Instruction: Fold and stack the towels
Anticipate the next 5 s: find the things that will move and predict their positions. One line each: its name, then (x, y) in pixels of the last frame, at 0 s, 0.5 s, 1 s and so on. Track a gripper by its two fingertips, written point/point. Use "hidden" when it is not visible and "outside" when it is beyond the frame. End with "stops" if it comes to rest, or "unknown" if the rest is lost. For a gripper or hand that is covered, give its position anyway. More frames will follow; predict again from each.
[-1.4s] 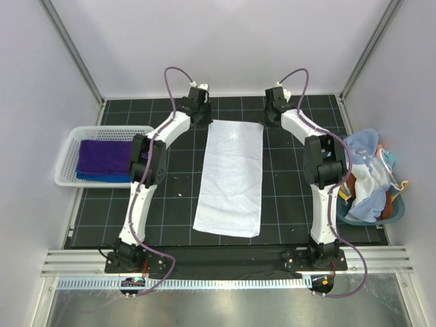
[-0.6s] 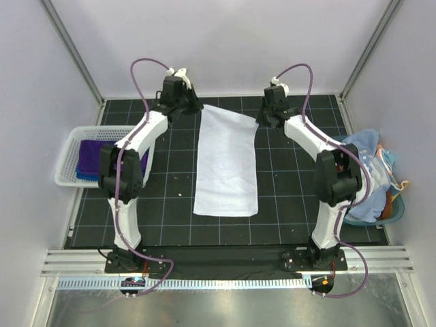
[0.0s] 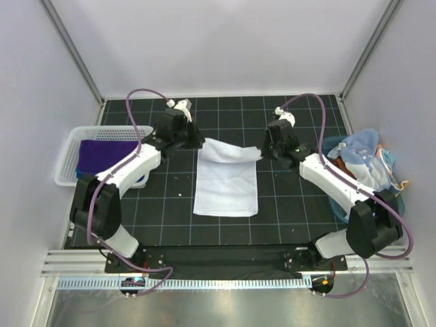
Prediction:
white towel: (227, 178) (227, 181) (226, 184) (226, 186) stops
robot's left gripper: (204, 139)/(204, 139) (199, 150)/(199, 150) (198, 158)/(198, 158) (197, 165)/(197, 165) (196, 177)/(196, 177) (197, 186)/(197, 186) (197, 184)/(197, 184) (195, 185)/(195, 185) (193, 195)/(197, 195) (193, 179)/(201, 178) (194, 164)/(202, 163)
robot's right gripper: (263, 150)/(263, 150) (262, 161)/(262, 161) (259, 168)/(259, 168) (257, 176)/(257, 176) (258, 182)/(258, 182) (257, 193)/(258, 193) (257, 189)/(257, 189) (256, 191)/(256, 191) (254, 198)/(261, 198) (250, 179)/(258, 180) (254, 165)/(261, 166)

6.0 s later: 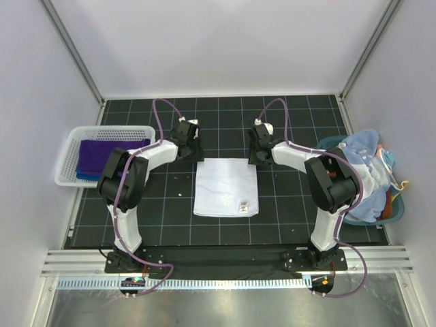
white towel: (226, 188) (227, 187) (227, 187) (227, 187) (227, 187) (226, 185) (224, 176) (221, 166) (221, 168) (220, 173) (219, 176)
robot's left gripper: (195, 160)/(203, 160) (196, 159)/(202, 159) (193, 160)/(202, 159) (193, 157)/(200, 157) (194, 161)/(201, 160) (197, 159)/(199, 159) (201, 153)/(201, 153) (201, 135)/(201, 135) (197, 140)/(197, 140) (192, 154)/(192, 154) (191, 160)/(191, 160)
robot's right gripper: (252, 162)/(258, 163) (250, 160)/(255, 161) (249, 159)/(255, 160) (249, 158)/(255, 159) (249, 158)/(255, 159) (249, 157)/(254, 157) (251, 153)/(252, 153) (252, 144)/(253, 144) (252, 147)/(253, 147) (247, 163)/(248, 163) (247, 170)/(248, 170)

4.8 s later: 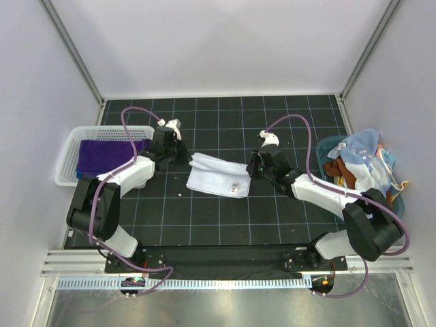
white towel: (219, 176) (219, 177) (219, 178) (219, 179) (218, 179) (218, 180) (220, 181) (225, 182) (229, 184) stops
robot's left gripper: (191, 158)/(191, 158) (191, 162)/(191, 162) (190, 162)/(190, 162) (189, 167)/(190, 167) (186, 166)/(190, 166) (190, 168)/(194, 167) (191, 180)/(194, 180) (192, 183)/(194, 183) (199, 186)/(201, 186) (201, 189)/(206, 189) (191, 182)/(204, 180)
robot's right gripper: (248, 168)/(248, 168) (247, 175)/(248, 175) (248, 176)/(248, 176) (245, 185)/(246, 185) (243, 186)/(249, 186) (243, 184)/(249, 184) (243, 195)/(248, 195) (248, 199)/(252, 199) (263, 191)/(267, 191) (250, 179)/(254, 179) (245, 188)/(249, 188)

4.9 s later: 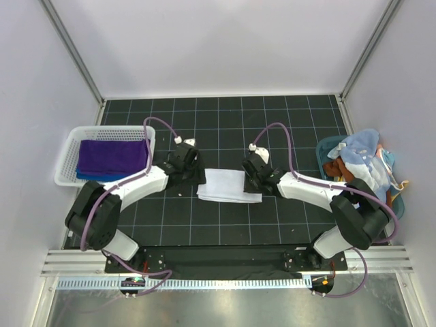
white towel: (230, 186) (235, 185) (236, 185) (236, 184) (229, 182) (187, 166) (148, 154) (137, 147) (122, 147) (116, 148) (115, 148)
robot's left gripper: (191, 181)/(205, 180) (192, 183)/(206, 181) (200, 182)/(212, 181) (208, 181)/(216, 181) (209, 180)/(209, 180) (173, 155)/(173, 155) (124, 149)/(124, 149) (114, 142)/(114, 142) (97, 143)/(97, 143) (85, 142)/(100, 140) (103, 140)/(120, 131)
robot's right gripper: (245, 188)/(248, 188) (254, 187)/(258, 187) (254, 186)/(258, 187) (254, 186)/(258, 187) (251, 174)/(255, 174) (263, 148)/(267, 149) (263, 156)/(267, 156) stops

